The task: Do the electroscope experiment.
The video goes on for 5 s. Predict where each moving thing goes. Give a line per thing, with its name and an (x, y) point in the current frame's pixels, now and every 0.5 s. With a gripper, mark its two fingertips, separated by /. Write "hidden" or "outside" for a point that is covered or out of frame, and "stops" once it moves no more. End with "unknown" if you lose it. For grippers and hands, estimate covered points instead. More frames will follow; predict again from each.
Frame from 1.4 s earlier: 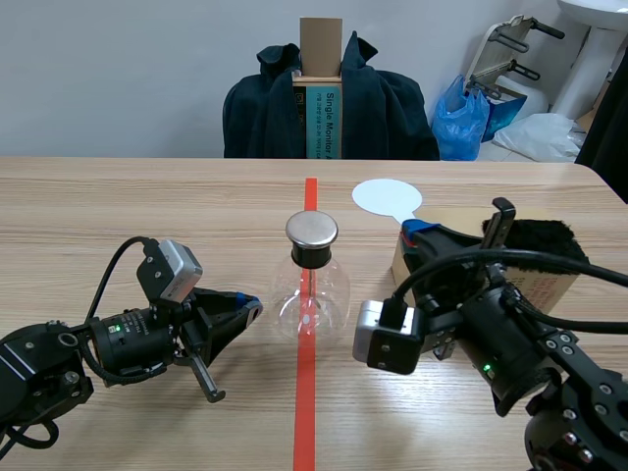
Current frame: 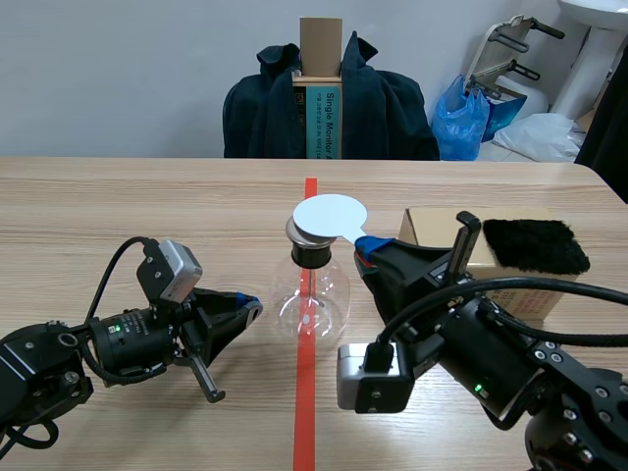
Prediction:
white disc paddle with red-taped handle: (339, 224) (367, 215) (402, 204) (379, 210) (353, 217) (317, 234) (329, 228) (389, 199) (450, 188) (469, 237) (464, 251)
robot's left gripper: (256, 305)/(256, 305) (256, 305)/(256, 305) (256, 305)/(256, 305) (256, 305)/(256, 305) (256, 305)/(256, 305) (256, 305)/(256, 305) (256, 305)/(256, 305) (256, 305)/(256, 305) (251, 300)/(251, 300) (181, 300)/(181, 300) (71, 332)/(71, 332)
robot's right gripper: (360, 248)/(360, 247) (365, 245)/(366, 244) (416, 226)/(417, 225) (421, 225)/(421, 224) (369, 242)/(369, 241) (342, 259)/(342, 258) (347, 255)/(347, 254) (412, 219)/(412, 218) (469, 207)/(469, 205) (477, 257)/(479, 254) (467, 281)/(480, 255)

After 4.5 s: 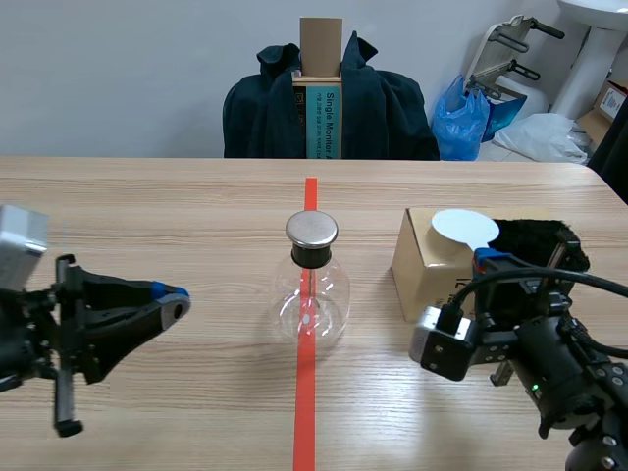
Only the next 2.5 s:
white disc paddle with red-taped handle: (469, 237) (464, 251) stops
robot's left gripper: (181, 300)/(181, 300) (71, 332)/(71, 332) (40, 266)/(66, 367) (40, 266)/(68, 366) (40, 269)/(75, 369) (37, 262)/(72, 362)
robot's right gripper: (477, 257)/(479, 254) (467, 281)/(480, 255) (471, 297)/(531, 233) (548, 276)/outside (526, 208)/outside (499, 252)/(594, 176)

